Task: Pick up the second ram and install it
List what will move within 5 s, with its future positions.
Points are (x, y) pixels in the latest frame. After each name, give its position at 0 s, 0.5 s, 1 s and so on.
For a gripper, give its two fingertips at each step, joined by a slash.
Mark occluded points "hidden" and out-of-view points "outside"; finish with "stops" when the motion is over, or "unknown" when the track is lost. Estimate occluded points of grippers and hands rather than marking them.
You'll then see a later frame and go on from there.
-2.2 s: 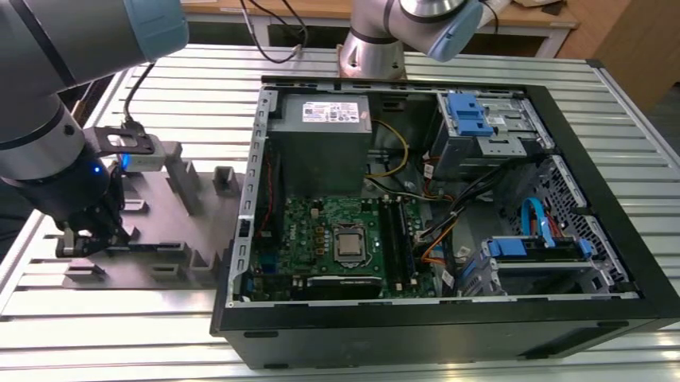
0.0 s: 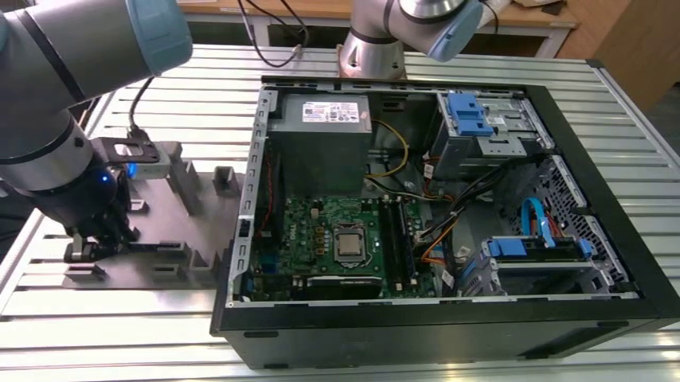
blue RAM stick: (134, 248) (134, 248) (134, 248) (133, 248) (133, 247) (133, 247) (133, 247) (129, 244) (125, 239) (124, 237) (122, 234)
gripper: (130, 240)/(127, 249) (132, 242)/(129, 251) (132, 242)/(129, 251) (131, 245)/(130, 247) (131, 245)/(130, 247) (131, 245)/(130, 247) (131, 245)/(130, 247) (128, 241)/(127, 244) (123, 236)/(122, 239) (121, 234)/(120, 236) (119, 231)/(118, 234)

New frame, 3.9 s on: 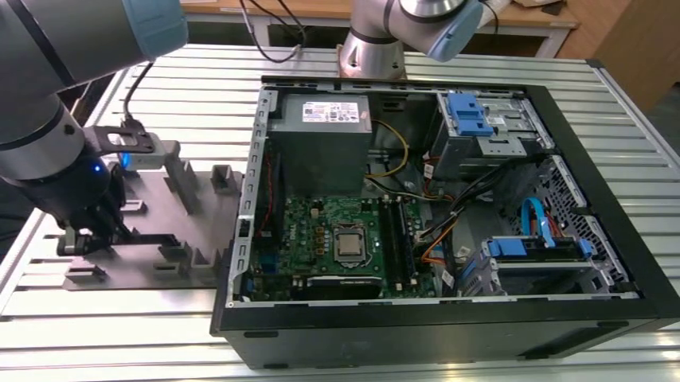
blue RAM stick: (125, 240) (124, 237) (122, 234) (121, 232) (119, 229) (117, 227) (115, 224) (113, 221) (110, 217) (107, 213) (104, 209)
gripper: (124, 237)/(123, 240) (121, 234)/(120, 237) (119, 232)/(118, 234) (117, 229)/(116, 232) (114, 227)/(114, 229) (112, 224)/(111, 227) (109, 221)/(109, 224) (107, 218)/(106, 221) (104, 215)/(103, 217) (100, 211)/(99, 213) (97, 207)/(96, 210)

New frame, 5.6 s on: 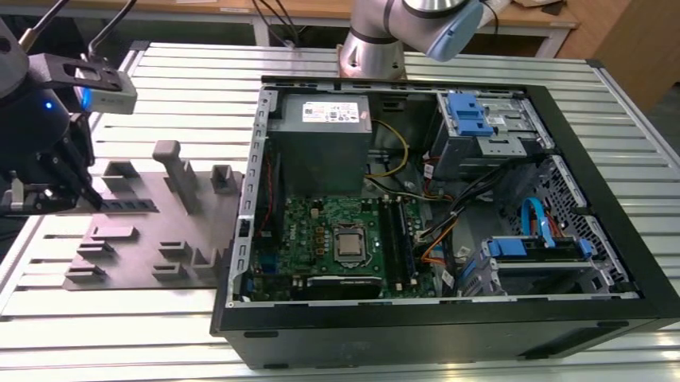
blue RAM stick: (101, 206) (97, 202) (93, 198) (89, 194) (85, 189) (79, 182) (71, 174) (61, 164) (51, 153) (41, 143) (33, 135)
gripper: (93, 203)/(92, 206) (90, 199)/(89, 202) (86, 195)/(85, 198) (83, 191)/(81, 194) (79, 187)/(77, 189) (73, 180)/(72, 183) (65, 171)/(64, 174) (55, 160)/(54, 163) (43, 147)/(42, 150) (31, 133)/(29, 136) (27, 129)/(25, 132)

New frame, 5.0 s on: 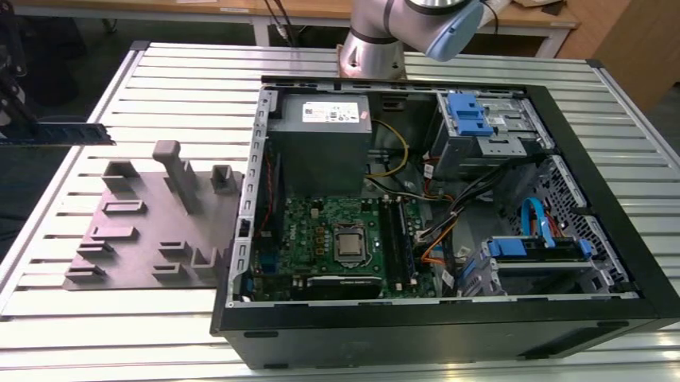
blue RAM stick: (33, 135) (44, 136) (65, 136) (92, 137) (117, 137) (139, 137) (156, 137) (173, 138) (190, 138) (210, 138) (229, 138)
gripper: (27, 129)/(25, 132) (37, 129)/(35, 132) (64, 131)/(62, 134) (90, 131)/(89, 134) (115, 132)/(114, 135) (138, 132)/(137, 135) (158, 132)/(157, 135) (175, 133)/(174, 136) (189, 133)/(188, 136) (208, 133)/(207, 136) (228, 133)/(227, 136)

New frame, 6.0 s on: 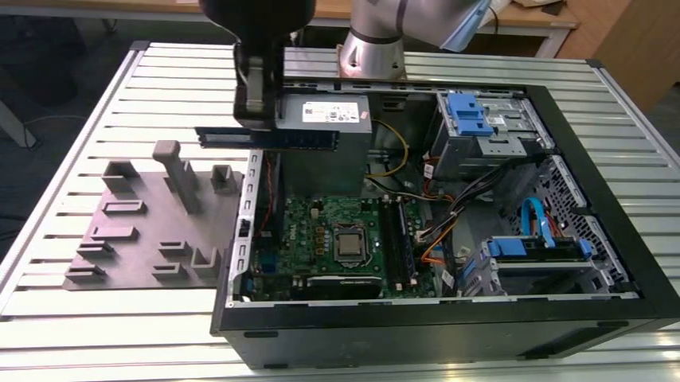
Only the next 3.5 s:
blue RAM stick: (268, 139) (284, 140) (301, 141) (318, 142) (334, 146) (335, 153) (336, 158) (336, 162)
gripper: (264, 134)/(264, 137) (281, 134)/(280, 137) (297, 134)/(297, 137) (315, 135)/(315, 138) (331, 141)/(332, 144) (334, 147)/(335, 150) (334, 153)/(334, 156) (334, 159)/(334, 162)

